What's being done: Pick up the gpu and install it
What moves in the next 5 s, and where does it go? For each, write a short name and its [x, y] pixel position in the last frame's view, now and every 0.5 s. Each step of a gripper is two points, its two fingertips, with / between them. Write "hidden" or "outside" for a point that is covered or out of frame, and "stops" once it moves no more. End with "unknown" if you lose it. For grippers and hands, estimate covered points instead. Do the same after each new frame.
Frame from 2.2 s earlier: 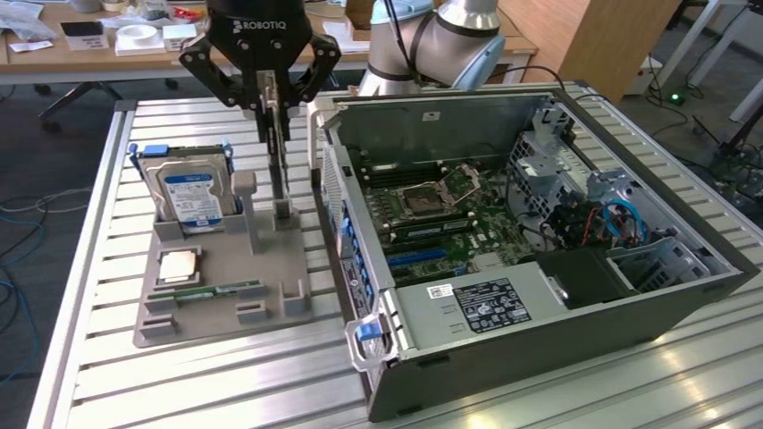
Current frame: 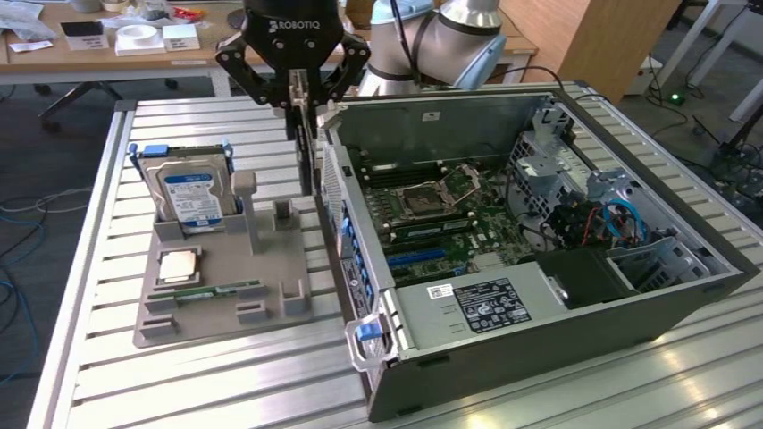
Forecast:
graphics card: [304, 136] [311, 135] [317, 135] [324, 135] [331, 134] [338, 133] [346, 133] [354, 133] [362, 133] [374, 133] [385, 132]
gripper: [310, 135]/[294, 136] [316, 135]/[300, 136] [322, 134]/[306, 135] [328, 133]/[312, 135] [334, 133]/[318, 134] [339, 132]/[323, 134] [346, 132]/[330, 133] [355, 131]/[340, 132] [364, 130]/[349, 131] [374, 129]/[359, 130] [384, 128]/[370, 129]

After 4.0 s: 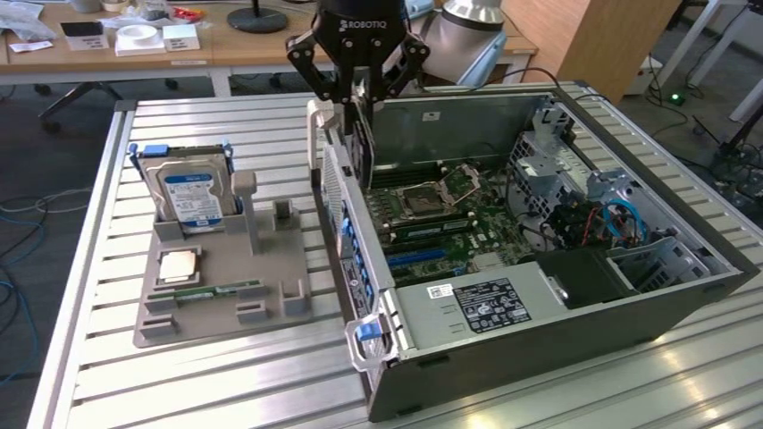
graphics card: [362, 133] [374, 133] [385, 132] [396, 132] [408, 131] [423, 129] [439, 127] [453, 126] [461, 126] [468, 125] [474, 124]
gripper: [364, 130]/[349, 131] [374, 129]/[359, 130] [384, 128]/[370, 129] [395, 127]/[381, 128] [407, 126]/[393, 127] [422, 125]/[408, 126] [438, 124]/[424, 124] [452, 122]/[439, 123] [462, 121]/[449, 122] [469, 121]/[456, 122] [476, 120]/[463, 121]

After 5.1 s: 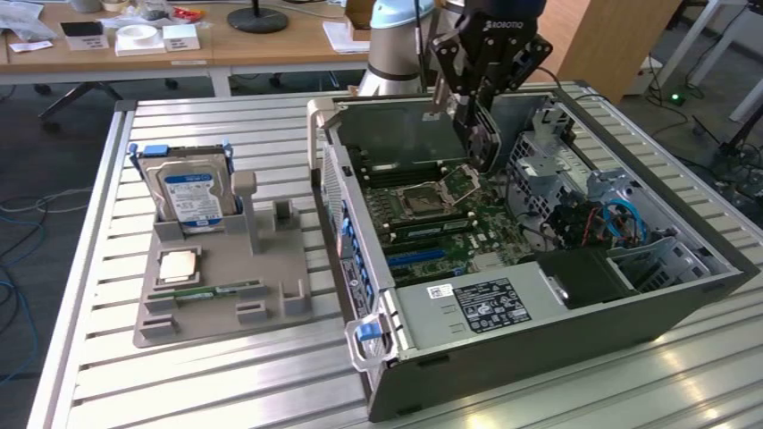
graphics card: [476, 124] [479, 123] [481, 123] [485, 122] [490, 121] [492, 120] [492, 120] stops
gripper: [477, 120]/[464, 121] [480, 120]/[467, 120] [482, 119]/[469, 120] [488, 119]/[475, 120] [494, 118]/[481, 119] [495, 118]/[483, 119] [495, 118]/[483, 119] [495, 118]/[483, 119] [498, 118]/[485, 119] stops

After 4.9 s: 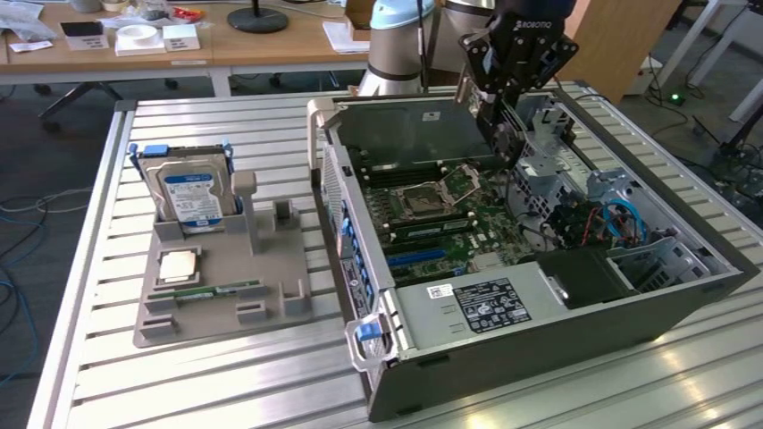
graphics card: [498, 119] [499, 119] [501, 119] [501, 119] [503, 119] [507, 118] [510, 118] [514, 118] [521, 117] stops
gripper: [502, 117]/[489, 118] [502, 117]/[490, 118] [504, 117]/[492, 118] [504, 117]/[492, 118] [506, 117]/[494, 118] [511, 117]/[498, 117] [514, 116]/[502, 117] [519, 116]/[507, 117] [527, 115]/[515, 116] stops

